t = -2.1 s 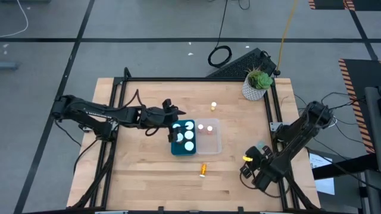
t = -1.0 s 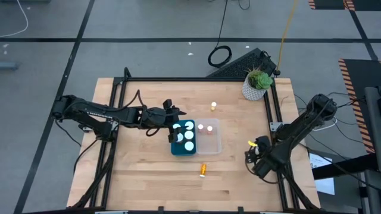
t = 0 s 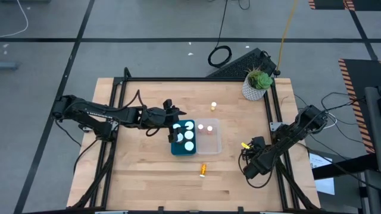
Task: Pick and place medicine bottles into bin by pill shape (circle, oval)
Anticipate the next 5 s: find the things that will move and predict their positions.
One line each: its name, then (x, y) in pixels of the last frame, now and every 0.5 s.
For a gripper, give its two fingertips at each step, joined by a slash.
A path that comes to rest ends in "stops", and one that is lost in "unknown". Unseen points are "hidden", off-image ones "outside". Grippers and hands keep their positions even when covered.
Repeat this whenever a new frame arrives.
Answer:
light blue bottle with white cap: (252, 149) (250, 149) (250, 150) (250, 150) (249, 148) (245, 141) (232, 137) (222, 133) (222, 132) (220, 132) (217, 133)
robot's left gripper: (186, 114)/(189, 126) (186, 114)/(189, 126) (186, 114)/(189, 126) (186, 114)/(189, 126) (186, 114)/(189, 126) (188, 114)/(190, 127) (194, 126)/(193, 140) (208, 130)/(207, 146) (218, 126)/(218, 141) (218, 125)/(218, 136) (218, 126)/(217, 136)
robot's right gripper: (254, 148)/(263, 147) (253, 147)/(259, 145) (253, 146)/(261, 144) (253, 148)/(260, 146) (254, 148)/(259, 146) (245, 148)/(249, 146) (233, 141)/(235, 136) (224, 135)/(225, 130) (224, 136)/(225, 131) (223, 136)/(224, 131) (219, 138)/(220, 132)

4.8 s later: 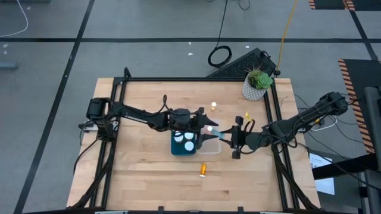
light blue bottle with white cap: (217, 134) (216, 133) (213, 131) (209, 128) (204, 124) (199, 120) stops
robot's left gripper: (218, 126)/(217, 136) (218, 129)/(217, 134) (216, 129)/(216, 134) (207, 120)/(207, 125) (197, 114)/(196, 119) (197, 115)/(196, 120) (197, 115)/(196, 120) (197, 116)/(197, 121) (198, 117)/(197, 122) (194, 111)/(194, 121) (176, 102)/(179, 114)
robot's right gripper: (219, 138)/(220, 133) (219, 138)/(220, 132) (219, 137)/(220, 131) (215, 134)/(219, 119) (213, 133)/(217, 118) (203, 132)/(208, 117) (201, 126)/(206, 112) (201, 124)/(203, 117) (201, 124)/(203, 118) stops

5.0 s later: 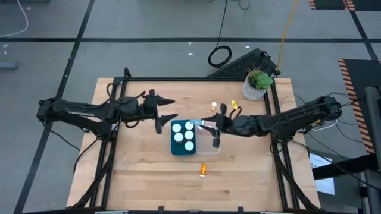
light blue bottle with white cap: (197, 122) (204, 127) (206, 133) (205, 133) hidden hidden hidden hidden hidden hidden hidden
robot's right gripper: (200, 125)/(201, 119) (205, 129)/(206, 124) (205, 137)/(205, 133) (205, 136)/(206, 132) (203, 140)/(204, 135) (203, 138)/(204, 133) (204, 138)/(205, 134) (204, 138)/(205, 133) (206, 140)/(207, 135) (210, 143)/(211, 137) (212, 143)/(212, 137)

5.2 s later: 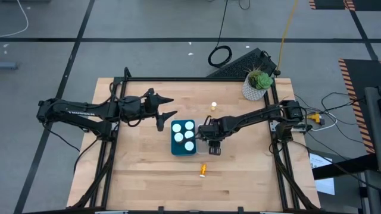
light blue bottle with white cap: hidden hidden hidden hidden hidden hidden (196, 136) (196, 135) (186, 133) (181, 123) (187, 121)
robot's left gripper: (174, 100)/(177, 111) (174, 100)/(177, 111) (174, 100)/(177, 111) (178, 111)/(179, 123) (193, 126)/(192, 142) (198, 132)/(198, 145) (198, 133)/(198, 142) (198, 135)/(198, 139) (192, 132)/(192, 136) (179, 119)/(180, 124) (185, 117)/(185, 122)
robot's right gripper: (211, 142)/(212, 137) (210, 142)/(210, 138) (210, 142)/(210, 139) (209, 140)/(209, 136) (202, 142)/(203, 138) (201, 142)/(202, 138) (198, 140)/(199, 136) (198, 139)/(199, 135) (200, 137)/(201, 126) (204, 137)/(206, 122) (206, 132)/(209, 116)

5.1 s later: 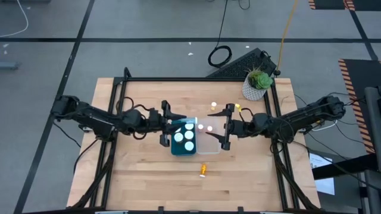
light blue bottle with white cap: (189, 121) (192, 120) (192, 120) (192, 119) (191, 122) (193, 125) (202, 131) hidden hidden hidden hidden
robot's left gripper: (186, 118)/(187, 123) (189, 117)/(189, 122) (189, 117)/(189, 122) (189, 116)/(189, 122) (187, 114)/(188, 124) (170, 106)/(173, 121) stops
robot's right gripper: (206, 131)/(208, 115) (197, 128)/(199, 112) (198, 125)/(198, 114) (198, 121)/(198, 115) (197, 123)/(197, 118) (197, 125)/(197, 120) (201, 134)/(202, 129) (203, 135)/(204, 131) (202, 136)/(202, 131) (201, 136)/(202, 131) (199, 134)/(200, 126)

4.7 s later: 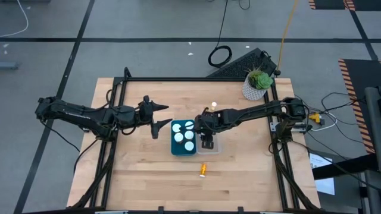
small yellow bottle with white cap: (213, 106) hidden hidden (213, 106) (213, 106) (213, 106) (213, 106) (215, 116) (214, 130) (211, 140) hidden
robot's right gripper: (201, 137)/(201, 130) (201, 123)/(202, 115) (207, 105)/(210, 98) (211, 105)/(214, 98) (209, 107)/(212, 99) (213, 106)/(215, 100) (213, 105)/(215, 102) (215, 111)/(217, 107) (215, 129)/(216, 125) (210, 139)/(212, 135) (210, 141)/(211, 136)

